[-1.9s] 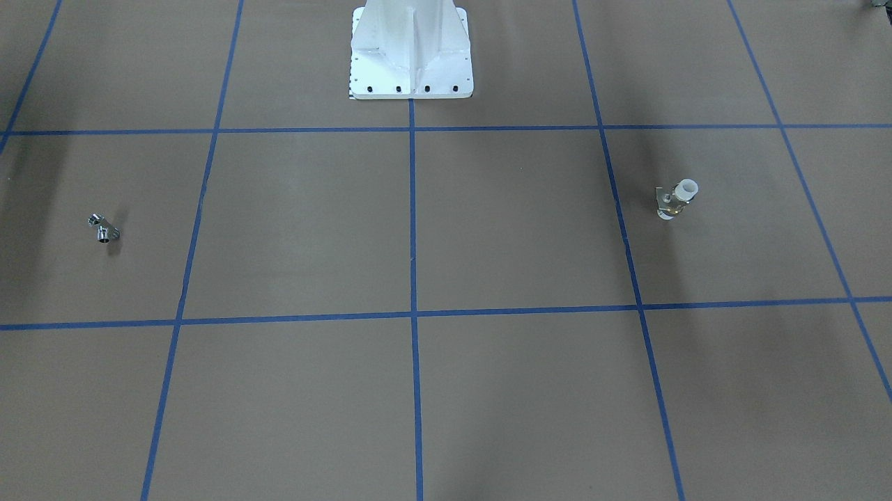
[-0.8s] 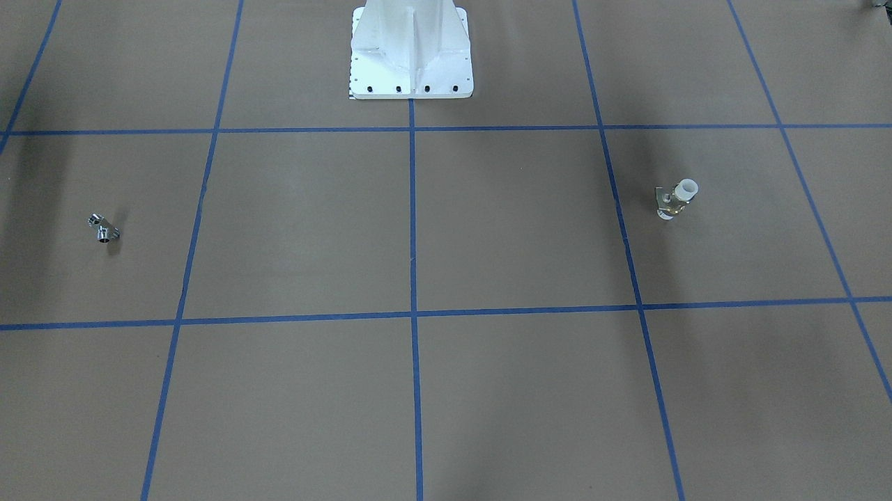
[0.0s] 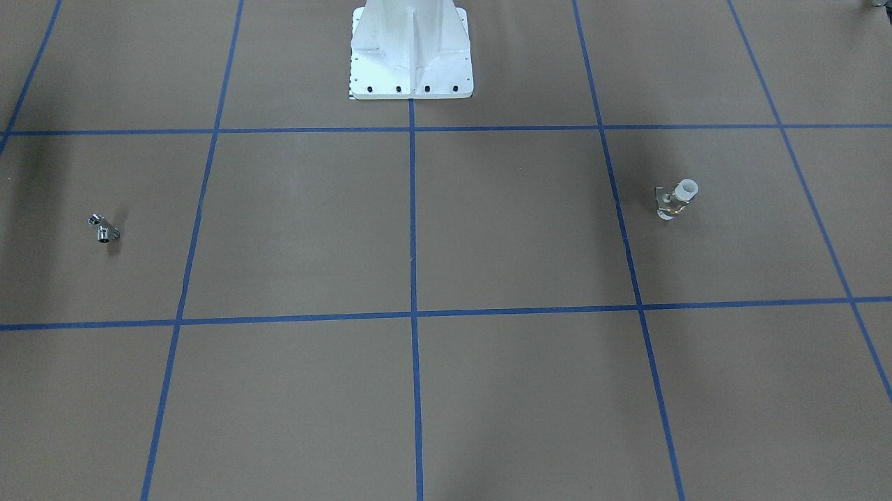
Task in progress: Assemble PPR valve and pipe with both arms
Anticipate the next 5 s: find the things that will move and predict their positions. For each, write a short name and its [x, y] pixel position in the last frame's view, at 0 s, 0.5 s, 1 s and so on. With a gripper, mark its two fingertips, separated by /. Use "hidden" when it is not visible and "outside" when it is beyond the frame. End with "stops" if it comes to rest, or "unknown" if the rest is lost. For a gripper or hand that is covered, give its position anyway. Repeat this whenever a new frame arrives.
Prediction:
white and brass PPR valve: [676, 199] [676, 199] [676, 199] [676, 199] [676, 199] [676, 199] [676, 199] [676, 199] [672, 202] [646, 208] [585, 219]
robot's left gripper: outside [882, 252]/[823, 233] [749, 221]/[700, 209] [725, 201]/[677, 192] [715, 202]/[668, 193] [704, 203]/[672, 197] [700, 201]/[671, 195] [698, 201]/[671, 195] [692, 199]/[674, 195] [675, 211]/[656, 207] [596, 227]/[576, 224]

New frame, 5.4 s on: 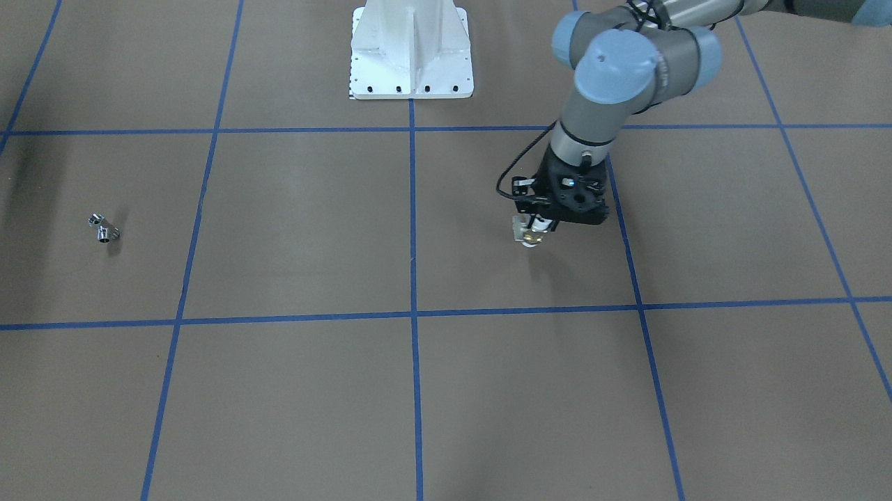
white and brass PPR valve: [532, 230] [492, 231] [451, 233] [411, 235] stops
robot's left gripper: [494, 231]/[474, 230] [436, 233]/[416, 232] [423, 236]/[403, 235] [430, 237]/[398, 236] [451, 231]/[398, 226] [585, 200]/[530, 189] [828, 199]/[762, 182] outside outside stops
robot's right gripper: outside outside outside outside outside outside [17, 226]/outside [88, 207]/[30, 220] [132, 213]/[82, 225] [128, 220]/[90, 229] [118, 222]/[84, 230]

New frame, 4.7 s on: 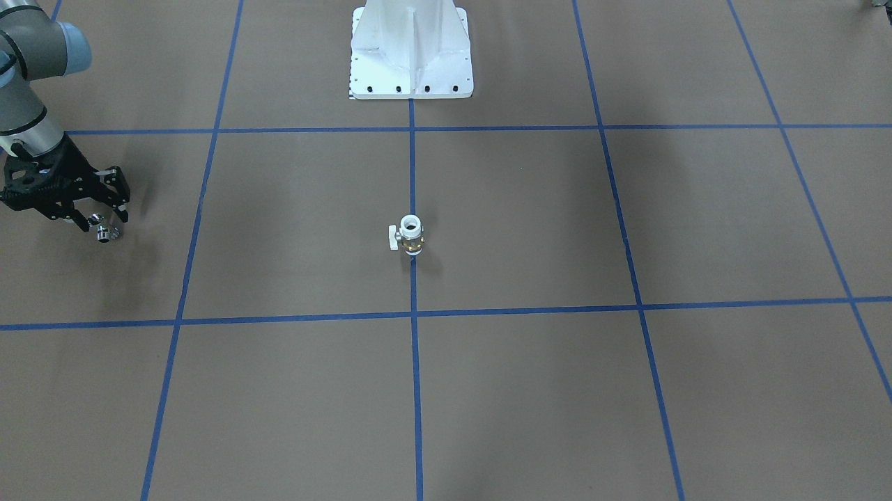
small chrome pipe fitting: [103, 230] [103, 230] [103, 230] [103, 230] [103, 230] [103, 230] [118, 233] [133, 237] [172, 245] [237, 255] [326, 229]
robot's right gripper: [126, 221]/[90, 229] [110, 223]/[76, 232] [109, 225]/[74, 234] [109, 226]/[76, 234] [111, 225]/[80, 233] [111, 225]/[84, 232] [109, 226]/[92, 230] [128, 226]/[111, 231] [170, 245]/[152, 251] [238, 254]/[219, 258] [339, 229]/[320, 229]

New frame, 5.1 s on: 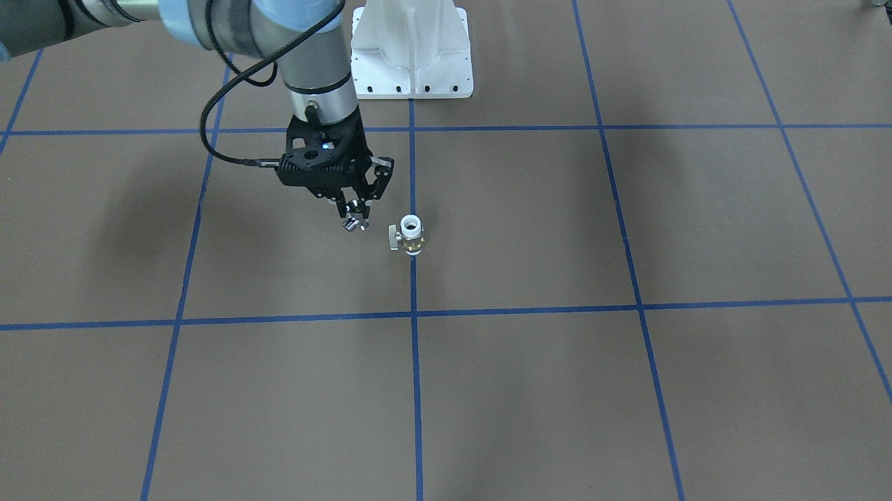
small chrome pipe fitting: [354, 218] [374, 215] [393, 212] [408, 211] [408, 213] stops
robot's right gripper: [363, 217]/[344, 217] [408, 206]/[390, 204] [420, 207]/[402, 204] [421, 209]/[403, 206] [422, 213]/[404, 211] [418, 217]/[400, 214] [418, 216]/[400, 213] [419, 216]/[402, 213] [418, 217]/[401, 215] [424, 217]/[394, 213] [432, 220]/[378, 214]

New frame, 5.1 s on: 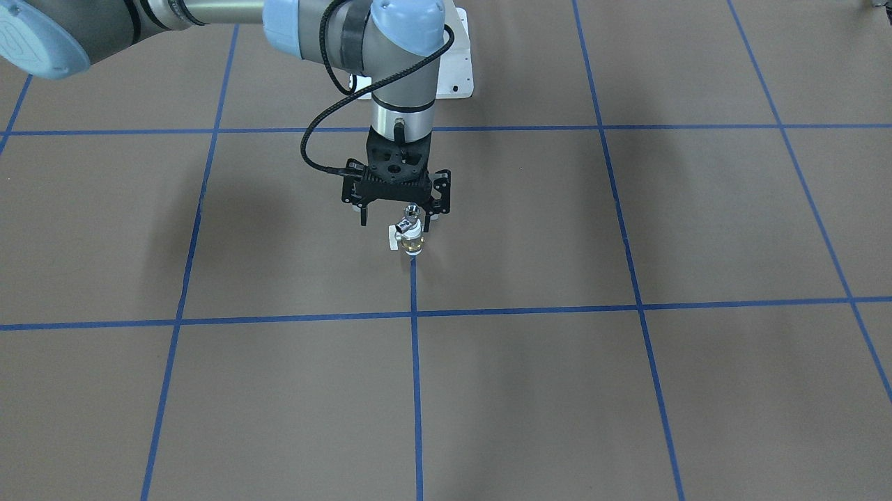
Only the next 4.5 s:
robot's right gripper: [423, 229]/[367, 223] [307, 266]/[237, 268] [88, 290]/[2, 308] outside outside outside outside outside stops

